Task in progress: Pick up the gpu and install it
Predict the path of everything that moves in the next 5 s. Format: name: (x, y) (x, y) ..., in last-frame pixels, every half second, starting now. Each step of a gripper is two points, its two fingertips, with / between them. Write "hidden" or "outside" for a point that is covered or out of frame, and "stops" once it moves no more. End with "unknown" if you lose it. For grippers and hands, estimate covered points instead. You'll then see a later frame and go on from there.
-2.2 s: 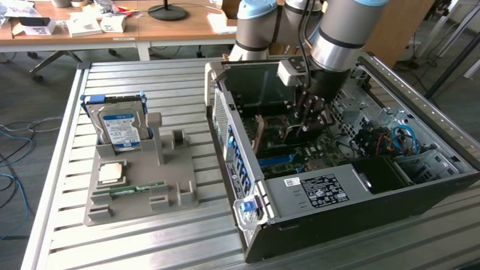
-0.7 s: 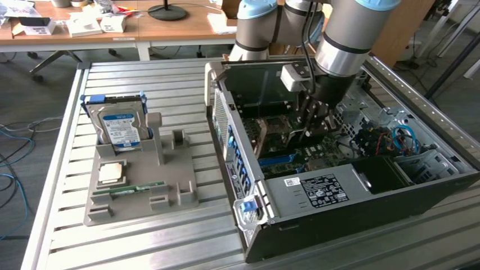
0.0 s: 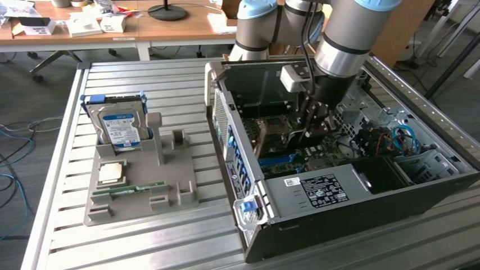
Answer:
graphics card with metal bracket: (289, 140) (288, 141) (287, 142) (286, 143) (285, 143) (284, 144) (283, 144) (281, 144) stops
gripper: (301, 133)/(304, 139) (299, 134)/(302, 140) (298, 135)/(301, 141) (297, 137)/(300, 143) (296, 138)/(300, 144) (295, 138)/(298, 144) (294, 138)/(297, 144) stops

